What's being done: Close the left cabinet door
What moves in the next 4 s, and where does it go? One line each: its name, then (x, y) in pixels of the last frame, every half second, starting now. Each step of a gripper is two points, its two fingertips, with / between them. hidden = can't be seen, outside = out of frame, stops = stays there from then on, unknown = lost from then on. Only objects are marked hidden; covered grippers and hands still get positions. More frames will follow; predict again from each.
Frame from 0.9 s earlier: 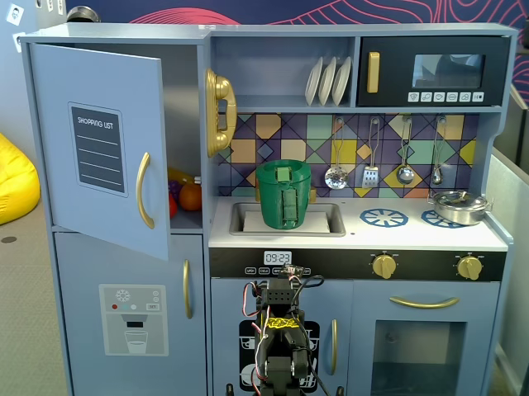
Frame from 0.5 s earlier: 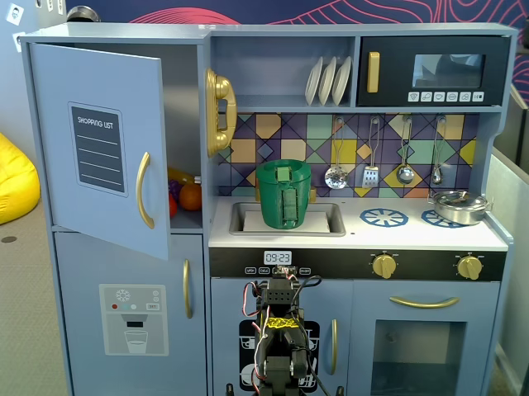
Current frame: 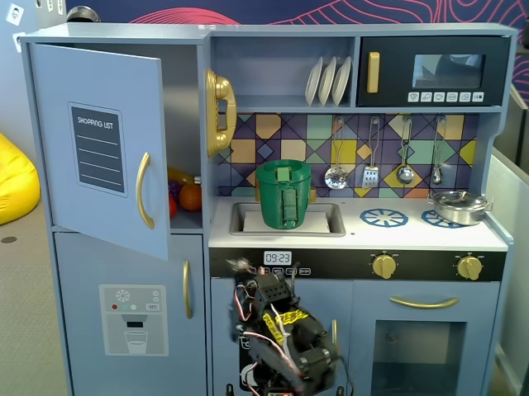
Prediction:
blue cabinet door with shopping list: (100, 148) (100, 148) (100, 148) (107, 146) (120, 137) stops
gripper: (256, 351)/(256, 351) (164, 294)/(164, 294) (140, 247)/(140, 247) (159, 234)/(159, 234) (197, 213)/(197, 213) (199, 227)/(199, 227) (258, 297)/(258, 297) (288, 361)/(288, 361) (290, 362)/(290, 362)

